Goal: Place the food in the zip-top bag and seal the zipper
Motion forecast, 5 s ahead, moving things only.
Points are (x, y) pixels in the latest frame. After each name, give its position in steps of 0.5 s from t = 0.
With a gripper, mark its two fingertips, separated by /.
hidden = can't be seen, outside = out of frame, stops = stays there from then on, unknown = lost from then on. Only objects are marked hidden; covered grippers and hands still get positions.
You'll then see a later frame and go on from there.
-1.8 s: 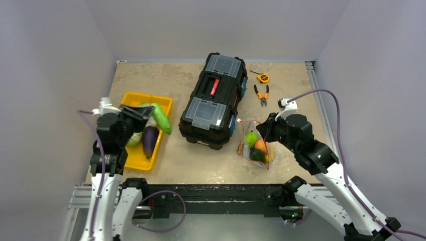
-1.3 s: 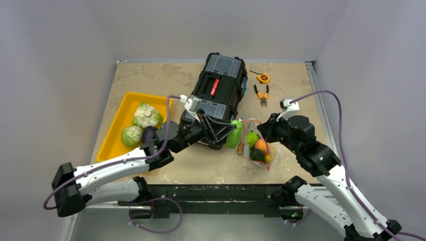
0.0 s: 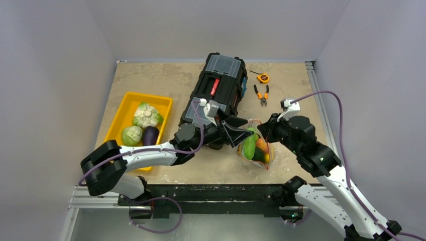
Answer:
purple eggplant: (150, 141) (150, 141) (150, 141) (150, 141) (151, 140) (154, 138) (156, 137) (155, 137) (153, 137) (151, 137) (178, 132)
robot's left gripper: (247, 122)/(253, 131) (212, 123)/(222, 131) (142, 142)/(162, 137) (135, 151)/(149, 142) (142, 150)/(156, 143) (144, 153)/(158, 145) (144, 141)/(160, 134) (148, 140)/(162, 135) (148, 140)/(161, 135) (141, 139)/(154, 132) (170, 128)/(178, 124)

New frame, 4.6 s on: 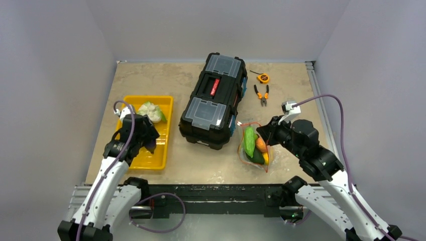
purple eggplant: (150, 136) (187, 130) (251, 151) (250, 152) (255, 149) (257, 149) (257, 150) (257, 151) (258, 151) (262, 150) (267, 154)
robot's left gripper: (142, 139)/(155, 132) (185, 130)/(191, 128) (251, 155)/(256, 150) (249, 158)/(257, 148) (254, 154)/(263, 144) (251, 148)/(262, 137) (246, 145)/(262, 140) (235, 138)/(249, 149) (238, 150)/(243, 154) (256, 144)/(256, 144) (260, 142)/(260, 142)
robot's right gripper: (257, 129)/(257, 129) (257, 129)/(257, 129) (258, 128)/(258, 128) (259, 128)/(259, 128) (259, 129)/(259, 129) (259, 129)/(259, 129) (258, 129)/(258, 129) (259, 129)/(259, 129) (260, 129)/(260, 129) (259, 127)/(259, 127) (257, 138)/(263, 136)

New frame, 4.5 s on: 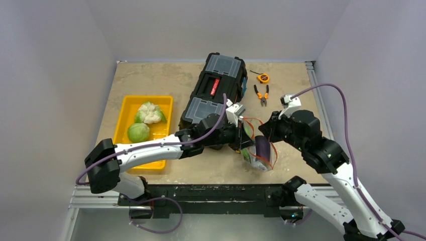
light green cucumber: (248, 144) (251, 149) (252, 150) (252, 149) (250, 152) (246, 158) (241, 163) (227, 172) (198, 179) (197, 172) (209, 167)
purple eggplant: (262, 150) (267, 154) (267, 154) (266, 153) (262, 152) (257, 152) (251, 153) (237, 165) (209, 171) (210, 157) (220, 152)
clear zip-top bag with orange zipper: (259, 146) (262, 146) (263, 146) (263, 145) (260, 147) (255, 150) (249, 154) (236, 168) (208, 174) (208, 162) (218, 157)
dark green avocado: hidden hidden hidden hidden hidden hidden (247, 171) (234, 182) (206, 189) (213, 177) (225, 173)
orange peach: hidden hidden hidden hidden hidden hidden hidden hidden (220, 183) hidden (231, 162)
yellow lemon: hidden hidden hidden hidden hidden hidden (262, 174) (248, 187) (221, 195) (228, 173) (238, 166)
robot's left gripper: (256, 144)/(256, 144) (260, 142)/(260, 142) (261, 141)/(261, 141) (261, 140)/(261, 140) (262, 139)/(262, 139) (267, 137)/(267, 137) (232, 144)/(235, 153) (191, 137)/(197, 148) (166, 136)/(174, 144) (171, 139)/(182, 148) (182, 141)/(193, 149)
robot's right gripper: (259, 128)/(259, 128) (257, 138)/(264, 136) (252, 147)/(269, 140) (261, 153)/(278, 150) (267, 150)/(269, 150) (270, 137)/(270, 137) (262, 144)/(262, 144) (242, 153)/(242, 153) (205, 164)/(205, 164) (219, 146)/(219, 146) (236, 138)/(236, 138)

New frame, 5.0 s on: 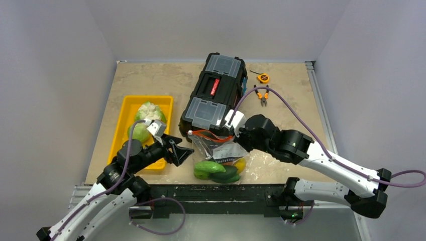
purple eggplant: (221, 152) (222, 152) (222, 152) (218, 155) (220, 158) (221, 158) (222, 159) (222, 161) (221, 162) stops
clear zip-top bag with orange zipper: (219, 157) (220, 156) (221, 156) (218, 155) (221, 161) (222, 162) (223, 163) (223, 164) stops
robot's left gripper: (183, 140)/(194, 149) (191, 138)/(198, 146) (200, 142)/(200, 143) (200, 147)/(200, 147) (200, 149)/(200, 149) (199, 149)/(199, 149) (199, 149)/(199, 149) (193, 146)/(195, 151) (191, 137)/(196, 149) (198, 149)/(198, 151) (197, 150)/(197, 150)
robot's right gripper: (236, 138)/(236, 138) (237, 140)/(237, 140) (237, 140)/(237, 140) (224, 148)/(232, 134) (206, 146)/(217, 127) (196, 146)/(206, 131) (200, 142)/(200, 141) (201, 145)/(201, 145) (199, 150)/(199, 150) (199, 152)/(200, 148) (203, 153)/(205, 148)

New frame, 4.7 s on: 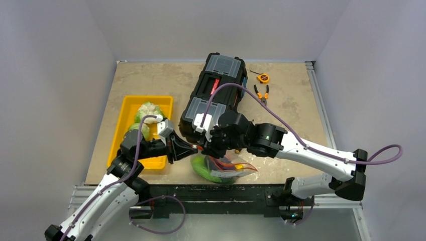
robot's left gripper: (198, 150)/(198, 150) (197, 150)/(197, 150) (195, 150)/(196, 154) (189, 144)/(191, 153) (190, 146)/(191, 154) (194, 148)/(194, 152) (195, 150)/(195, 151) (197, 149)/(197, 150) (199, 148)/(199, 149) (200, 144)/(200, 153) (190, 141)/(193, 162)

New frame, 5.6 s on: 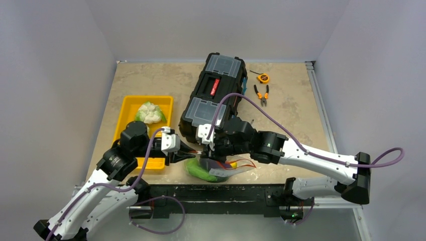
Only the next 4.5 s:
light green cucumber: (200, 170) (200, 170) (200, 170) (196, 166) (211, 171) (215, 176) (203, 174) (197, 172) (196, 166) (200, 166)
purple eggplant: (214, 164) (213, 163) (212, 163) (211, 160) (225, 164) (226, 166) (214, 163) (208, 160) (206, 155) (212, 155)
clear zip-top bag with orange zipper: (217, 166) (215, 165) (214, 164) (213, 162) (225, 166) (224, 168) (215, 166) (209, 163) (206, 159) (210, 159)
dark green avocado: (220, 175) (219, 175) (218, 174) (215, 173) (230, 176) (233, 178) (222, 176) (215, 174) (214, 169) (218, 172)
yellow lemon: (232, 164) (231, 162) (230, 161) (228, 163) hidden (242, 163) (233, 163) hidden hidden hidden
robot's left gripper: (196, 153)/(196, 155) (195, 151)/(195, 151) (194, 151)/(194, 151) (189, 144)/(189, 144) (174, 132)/(174, 132) (189, 136)/(192, 155) (203, 151)/(200, 166) (199, 152)/(199, 152) (191, 142)/(191, 142) (186, 139)/(186, 139)
robot's right gripper: (201, 157)/(201, 157) (197, 158)/(198, 151) (193, 153)/(194, 150) (198, 150)/(198, 150) (221, 157)/(222, 157) (215, 159)/(215, 159) (205, 156)/(205, 156) (202, 155)/(202, 155) (207, 148)/(207, 147) (221, 151)/(221, 150)

